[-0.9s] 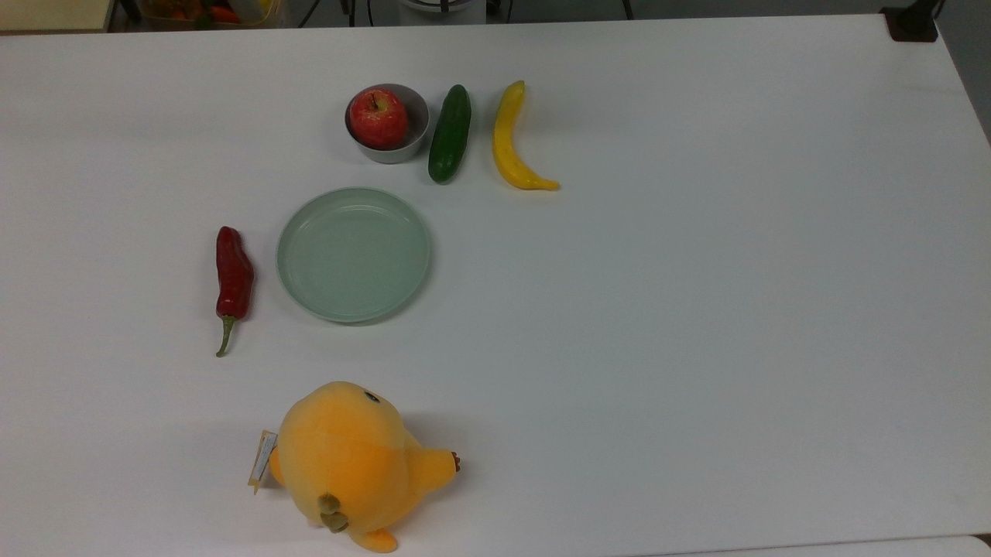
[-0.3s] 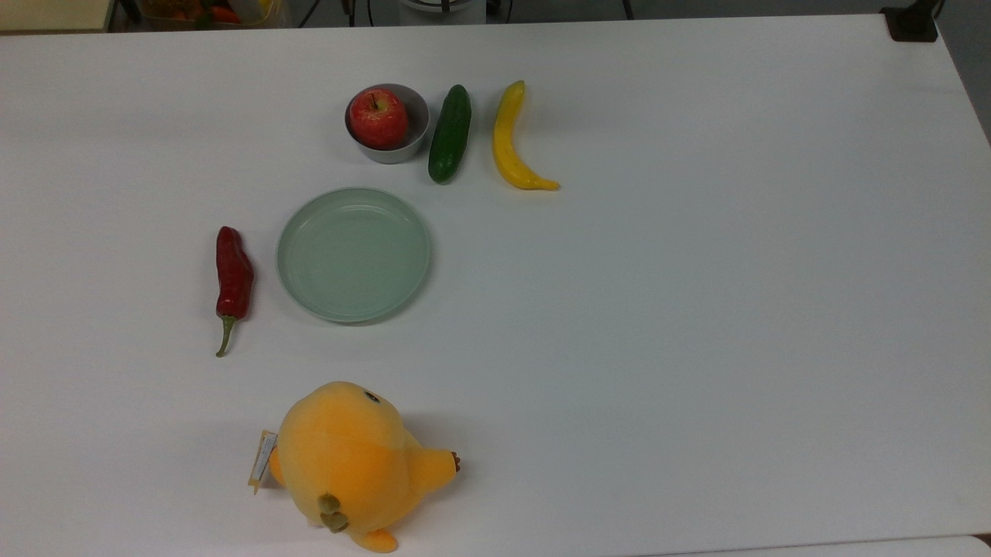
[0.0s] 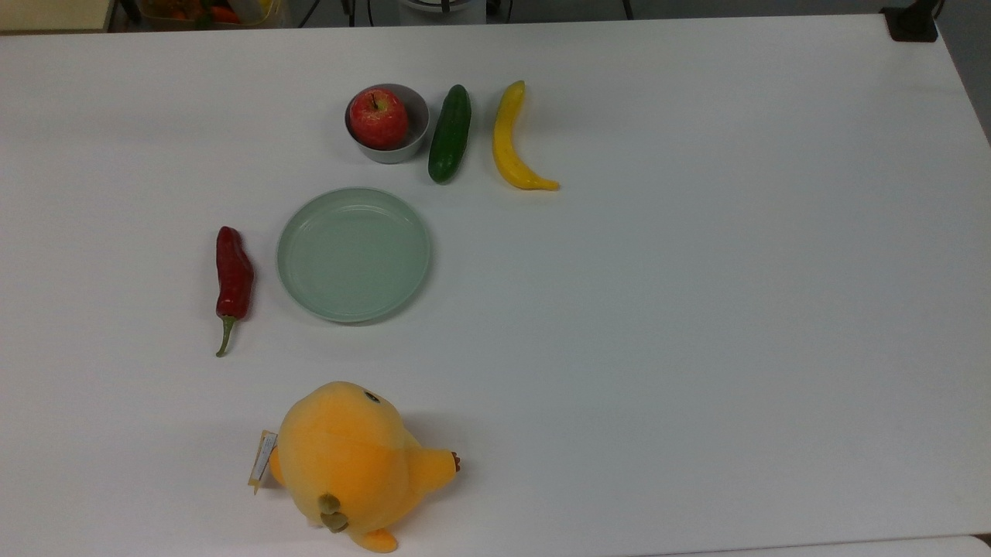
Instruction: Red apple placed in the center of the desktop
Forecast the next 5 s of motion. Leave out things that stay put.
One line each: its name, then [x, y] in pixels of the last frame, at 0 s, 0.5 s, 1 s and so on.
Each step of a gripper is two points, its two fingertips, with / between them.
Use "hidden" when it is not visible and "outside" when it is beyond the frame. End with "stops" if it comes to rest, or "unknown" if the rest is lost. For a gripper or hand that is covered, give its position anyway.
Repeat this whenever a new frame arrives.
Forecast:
red apple: [379, 119] [379, 119] [379, 119] [379, 119] [379, 119] [379, 119] [379, 119] [381, 119] [381, 119] [377, 115] [376, 79]
robot gripper: outside outside outside [376, 22]/[432, 0] [369, 60]/[425, 27] [359, 115]/[416, 82] [358, 124]/[412, 93] [353, 124]/[407, 94] [356, 125]/[401, 99] [352, 122]/[397, 94] [349, 85]/[396, 56]

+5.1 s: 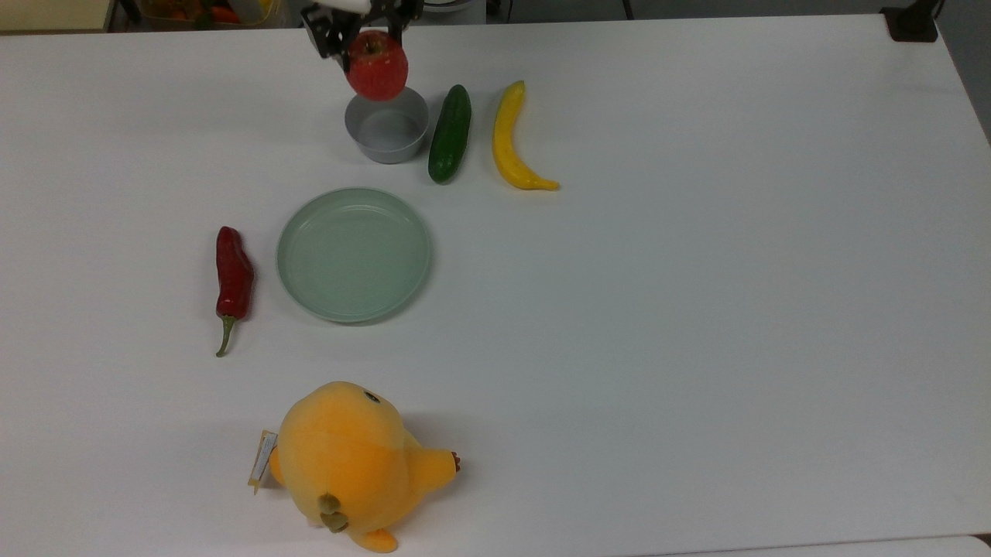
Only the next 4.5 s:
red apple: [376, 67] [403, 41] [456, 147] [486, 247] [491, 271] [488, 277] stops
robot gripper: [348, 73]/[396, 43] [369, 44]/[430, 13] [422, 148]/[488, 131] [454, 244]/[517, 237] [462, 269]/[521, 262] [456, 272]/[519, 264] [444, 244]/[521, 237] [429, 172]/[516, 169] outside outside

